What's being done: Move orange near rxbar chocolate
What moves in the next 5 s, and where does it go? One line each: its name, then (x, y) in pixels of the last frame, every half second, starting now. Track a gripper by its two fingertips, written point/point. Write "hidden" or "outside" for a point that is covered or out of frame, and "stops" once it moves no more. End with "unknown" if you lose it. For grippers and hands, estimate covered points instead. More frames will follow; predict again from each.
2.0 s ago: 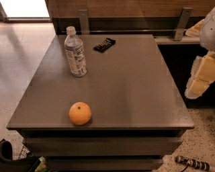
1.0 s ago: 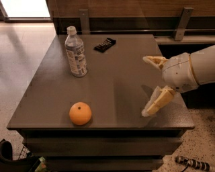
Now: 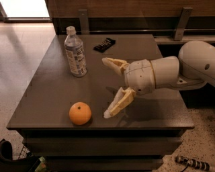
orange: (80, 114) (80, 114) (80, 114) (80, 114) (80, 114) (79, 112) (78, 111) (78, 111) (77, 106) (87, 83) (101, 60)
robot gripper: (103, 60)/(106, 116) (101, 62)/(104, 119) (99, 69)/(100, 126) (93, 79)/(93, 127) (87, 89)/(86, 129) (81, 98)/(78, 127) (77, 101)/(75, 124) (76, 101)/(74, 124) (75, 97)/(74, 120) (85, 75)/(83, 96) (100, 54)/(97, 72)

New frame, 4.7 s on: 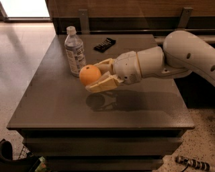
orange: (90, 76) (106, 54) (121, 41) (131, 36) (135, 44) (133, 49) (127, 50) (126, 48) (124, 46) stops
robot gripper: (89, 68)/(86, 88) (106, 48)/(102, 65) (122, 36)/(116, 50) (133, 33)/(126, 44) (137, 40)/(130, 51) (134, 45)/(127, 57) (129, 47)/(122, 58) (128, 45)/(120, 56) (126, 43)/(119, 53) stops

